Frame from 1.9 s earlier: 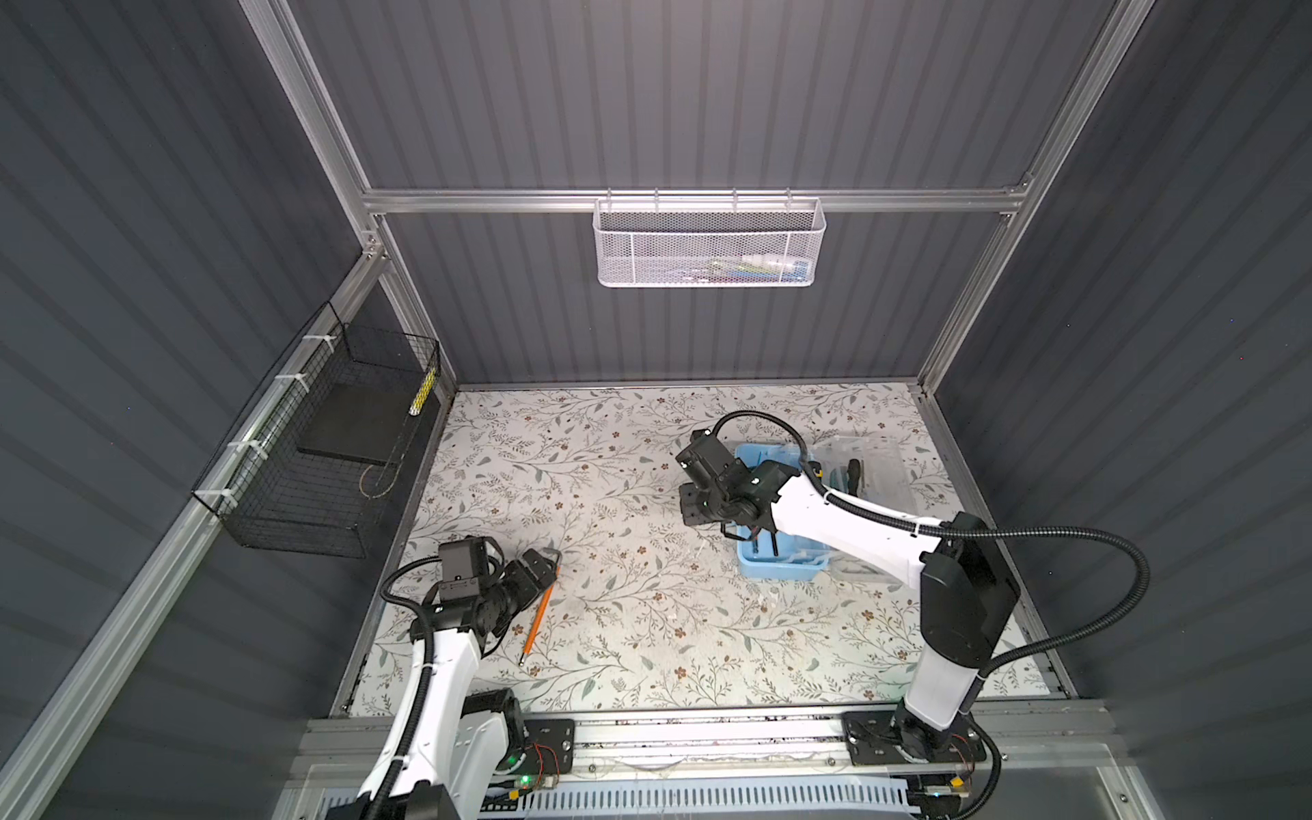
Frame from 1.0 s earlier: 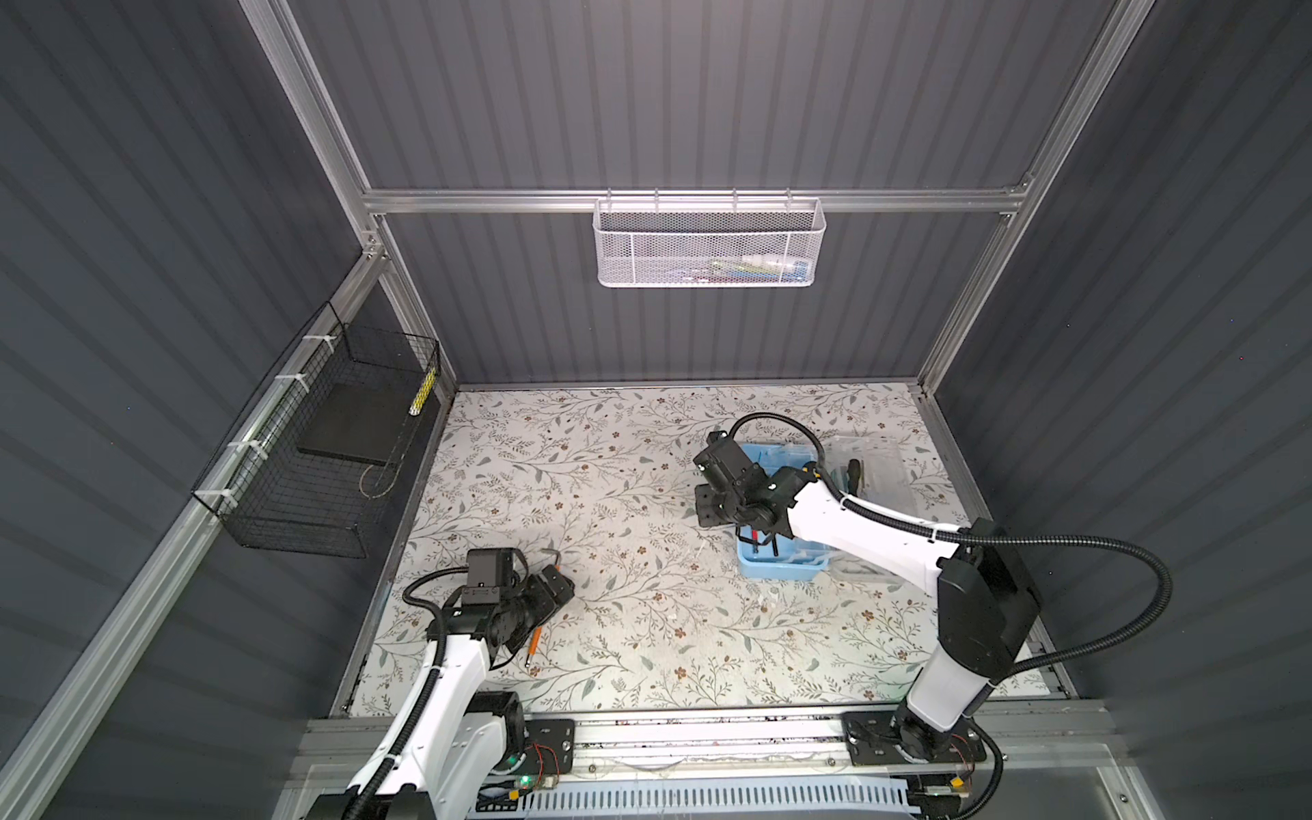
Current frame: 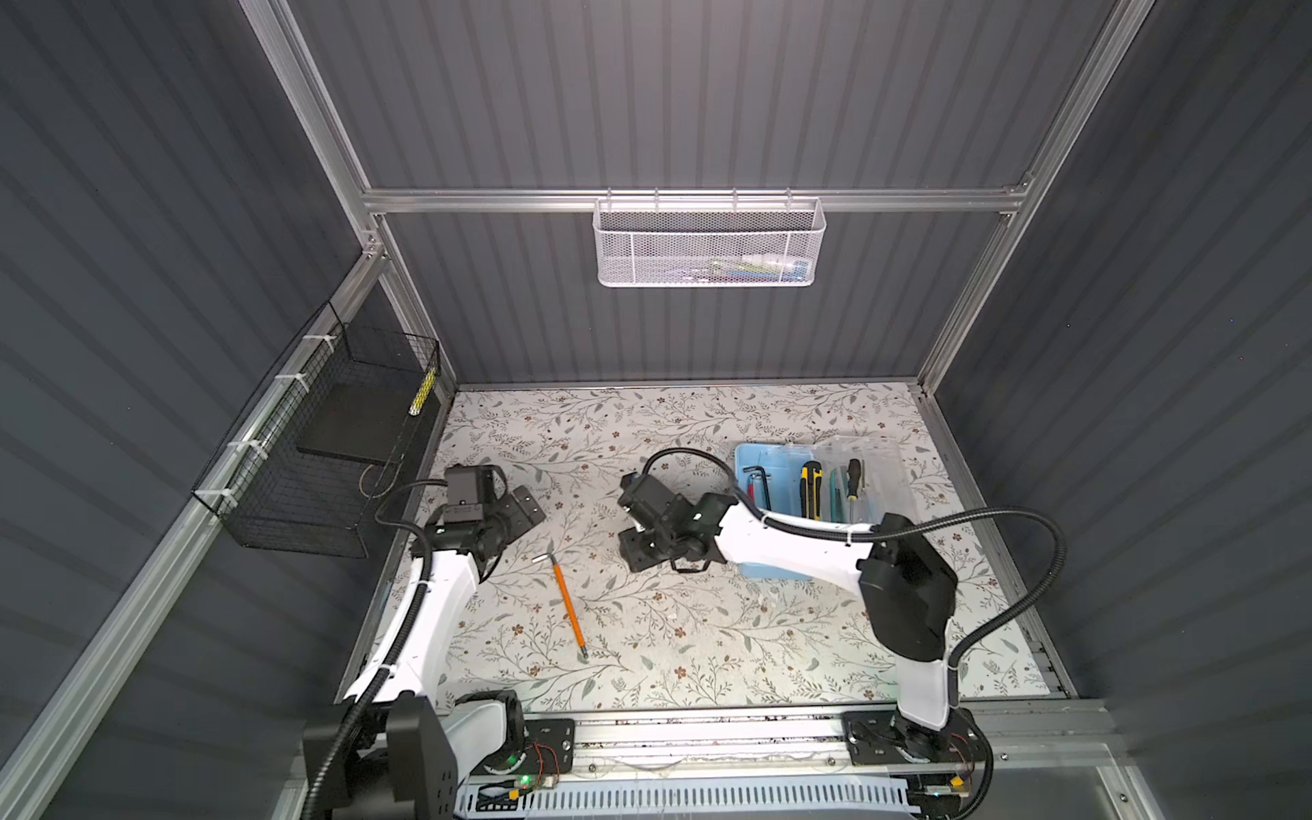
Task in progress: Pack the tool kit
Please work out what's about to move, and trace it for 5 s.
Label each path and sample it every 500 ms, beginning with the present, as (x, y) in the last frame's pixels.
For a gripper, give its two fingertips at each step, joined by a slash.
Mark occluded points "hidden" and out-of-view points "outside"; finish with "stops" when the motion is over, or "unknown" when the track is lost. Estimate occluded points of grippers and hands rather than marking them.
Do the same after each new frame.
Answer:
orange hex key: (568, 603) (568, 603) (568, 603) (568, 603) (577, 599) (583, 597) (626, 562) (698, 523) (761, 509) stops
robot's left gripper: (490, 537)/(534, 506) (468, 539)/(510, 507) (472, 548)/(514, 515) (469, 554)/(512, 521) (469, 553)/(512, 522) (471, 552)/(514, 521) (471, 552)/(514, 520) (477, 550)/(519, 520) (484, 540)/(524, 511) stops
robot's right gripper: (621, 552)/(645, 542) (554, 600)/(578, 584) (555, 608)/(578, 591) (560, 606)/(578, 592) (568, 600)/(577, 593) (572, 597)/(577, 593) (610, 562)/(615, 559) (698, 507)/(704, 506) (762, 489)/(768, 489) (761, 502)/(767, 501) (755, 501)/(760, 501)

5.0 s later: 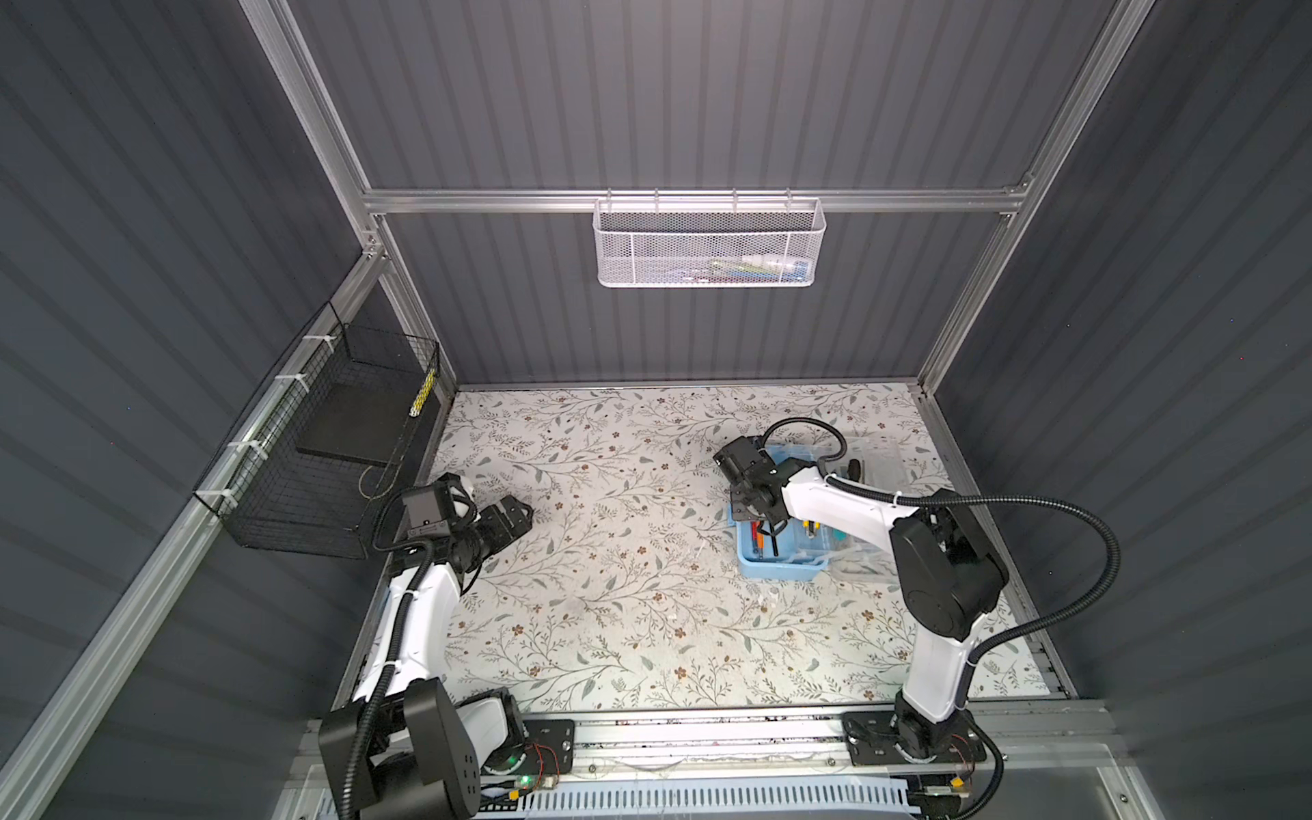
orange hex key: (758, 515) (758, 515) (758, 515) (758, 515) (758, 515) (758, 515) (758, 515) (750, 520) (713, 532) (695, 537) (695, 537)
blue toolbox with clear lid: (820, 508) (820, 508) (820, 508) (820, 508) (820, 508) (820, 508) (820, 508) (814, 511) (777, 518) (758, 521) (758, 521)
robot's left gripper: (490, 539)/(529, 510) (491, 538)/(529, 510) (491, 539)/(529, 510) (510, 533)/(548, 509) (657, 495)/(696, 493) (707, 480)/(741, 482) (718, 485)/(749, 486) (706, 494)/(738, 496) (655, 516)/(692, 518) (622, 481)/(670, 481) (632, 523)/(632, 523)
robot's right gripper: (755, 501)/(760, 501) (757, 504)/(763, 504) (752, 506)/(767, 506) (745, 469)/(768, 469) (847, 475)/(880, 486) (883, 484)/(918, 503) (889, 478)/(927, 500) (892, 465)/(923, 491) (881, 457)/(910, 482) (873, 446)/(887, 474) (863, 468)/(863, 501)

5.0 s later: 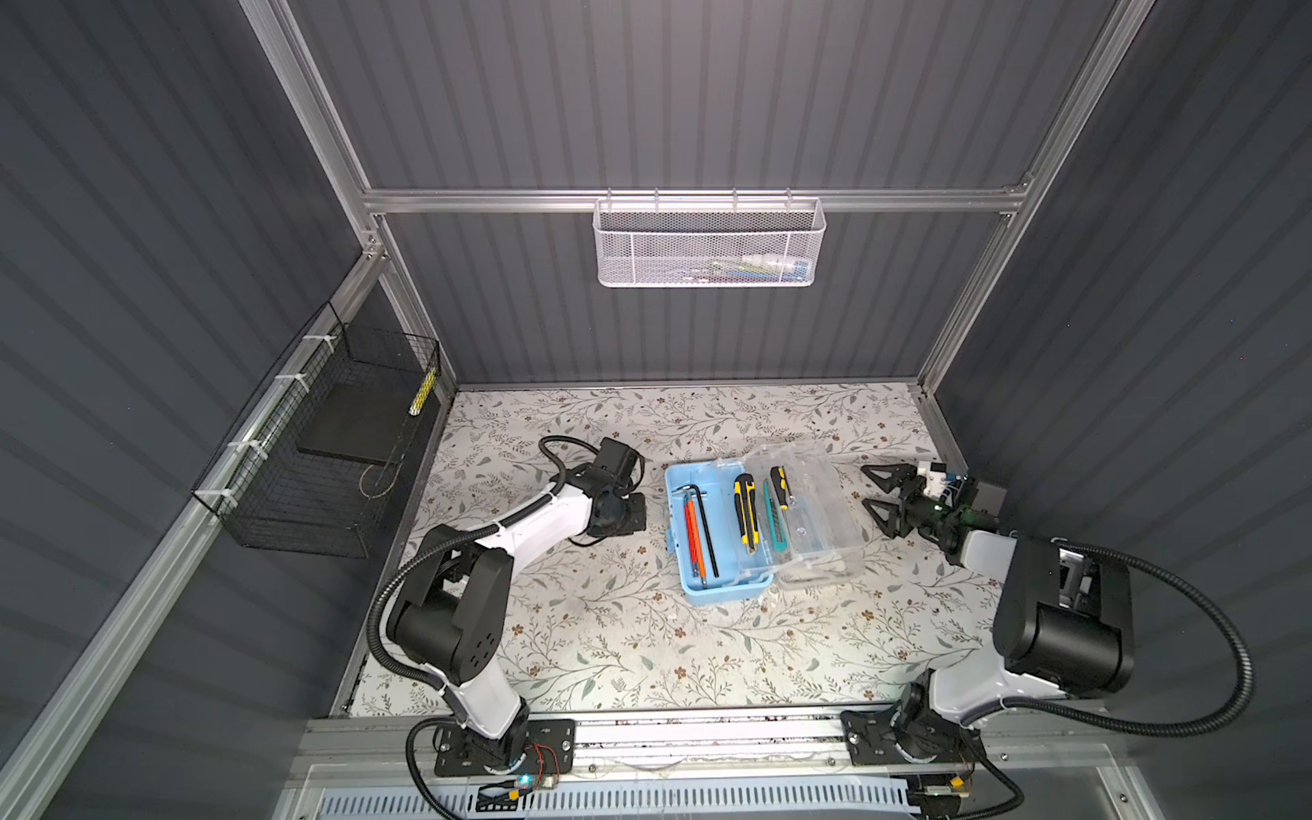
robot's left gripper: (632, 523)/(632, 523) (650, 524)/(650, 524) (659, 520)/(659, 520) (665, 517)/(665, 517) (666, 517)/(666, 517) (667, 517)/(667, 517) (666, 517)/(666, 517) (662, 525)/(663, 525) stops
robot's right gripper: (863, 468)/(863, 501) (873, 494)/(882, 505) (840, 514)/(845, 519) (830, 501)/(832, 507) (823, 500)/(824, 504) (831, 479)/(833, 484) (880, 470)/(889, 483) (849, 478)/(852, 510) (845, 480)/(832, 515) (839, 478)/(835, 513) (831, 481)/(825, 516)

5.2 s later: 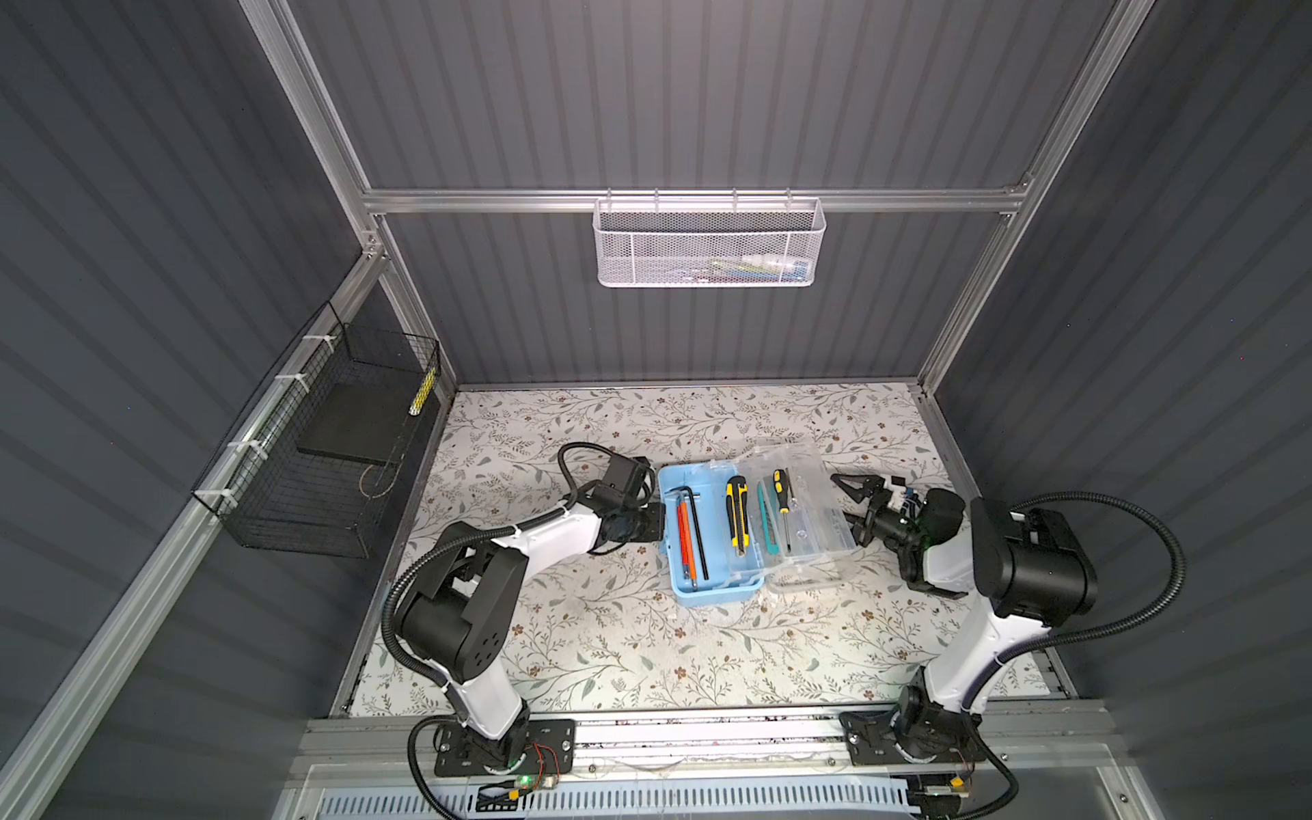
blue toolbox with clear lid: (752, 523) (749, 522) (745, 522) (744, 522) (736, 523) (723, 527) stops
robot's left gripper: (661, 527)/(662, 527) (658, 526)/(658, 526) (658, 524)/(658, 524) (655, 524)/(656, 524) (654, 524)/(654, 524) (638, 509)/(638, 509) (601, 519)/(603, 519) (579, 543)/(585, 542) (591, 564)/(616, 563) (612, 569)/(659, 580) (629, 566)/(673, 579)
robot's right gripper: (830, 478)/(824, 512) (827, 468)/(821, 501) (822, 467)/(827, 499) (806, 456)/(818, 487) (767, 446)/(785, 470) (707, 458)/(734, 474) (640, 488)/(677, 495) (619, 509)/(662, 506) (670, 502)/(712, 495) (692, 515)/(731, 514) (687, 511)/(723, 511)

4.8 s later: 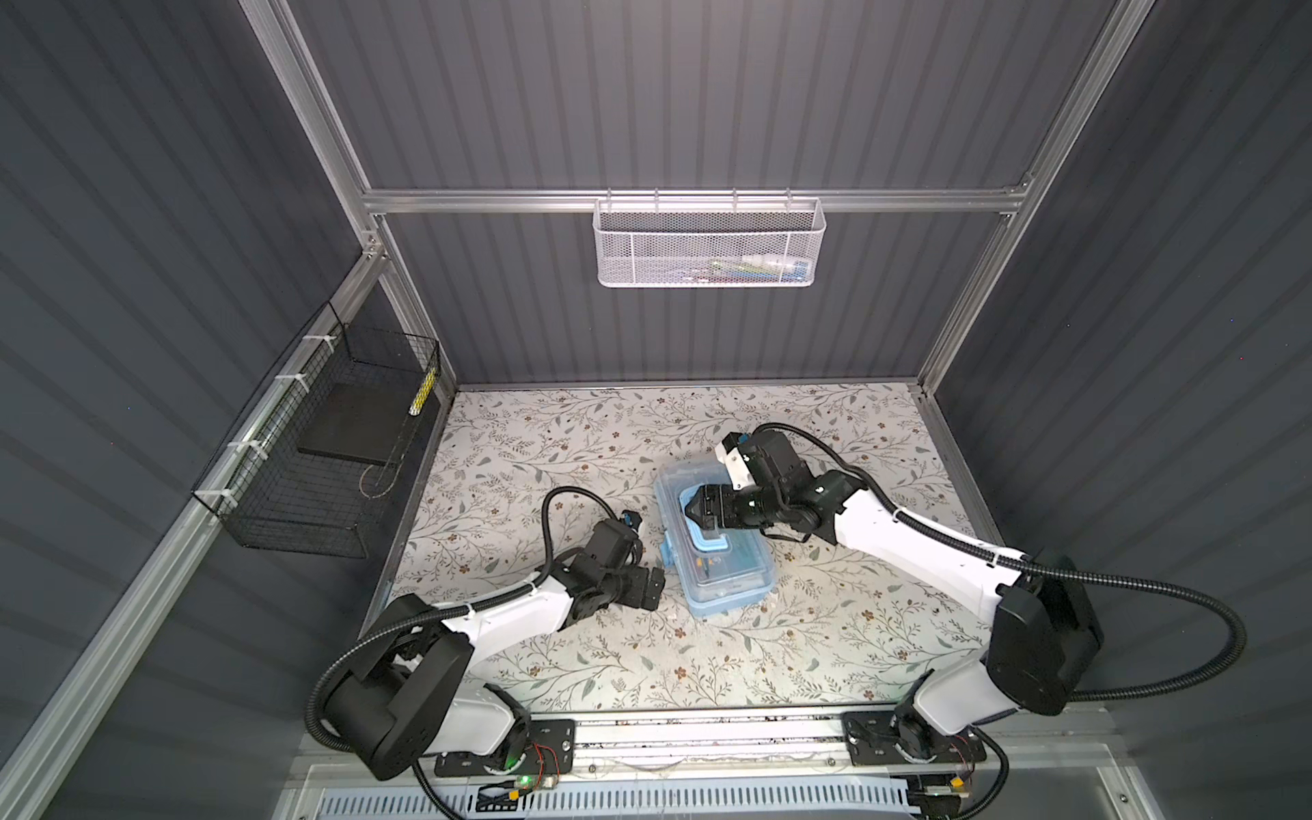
robot's left gripper: (618, 572)/(663, 584) (636, 560)/(677, 571) (637, 548)/(677, 558) (621, 548)/(658, 555) (641, 545)/(665, 549) (632, 557)/(673, 568) (645, 550)/(684, 560) (631, 547)/(669, 557) (640, 537)/(671, 545) (654, 535)/(665, 537) (643, 533)/(662, 535)

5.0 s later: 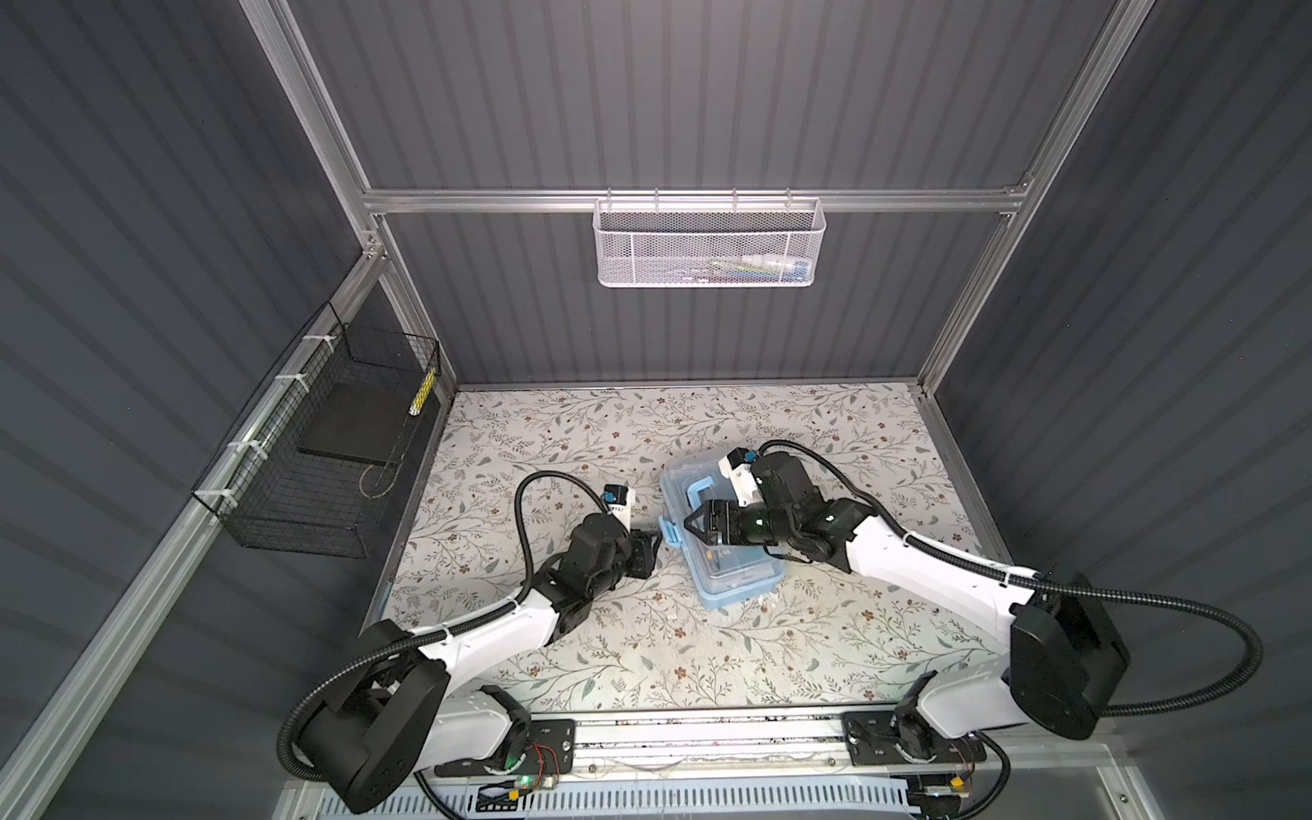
robot's left gripper: (642, 533)/(661, 535) (652, 548)/(669, 548) (646, 543)/(671, 544) (649, 541)/(670, 540) (645, 550)/(669, 549) (638, 561)/(674, 567) (656, 546)/(691, 555) (640, 540)/(670, 544) (656, 532)/(687, 535) (661, 535)/(685, 538) (647, 550)/(682, 557)
robot's right gripper: (686, 523)/(718, 524) (685, 524)/(717, 525) (684, 524)/(716, 524) (683, 524)/(715, 524) (683, 524)/(715, 523) (700, 508)/(737, 505) (706, 515)/(743, 513) stops

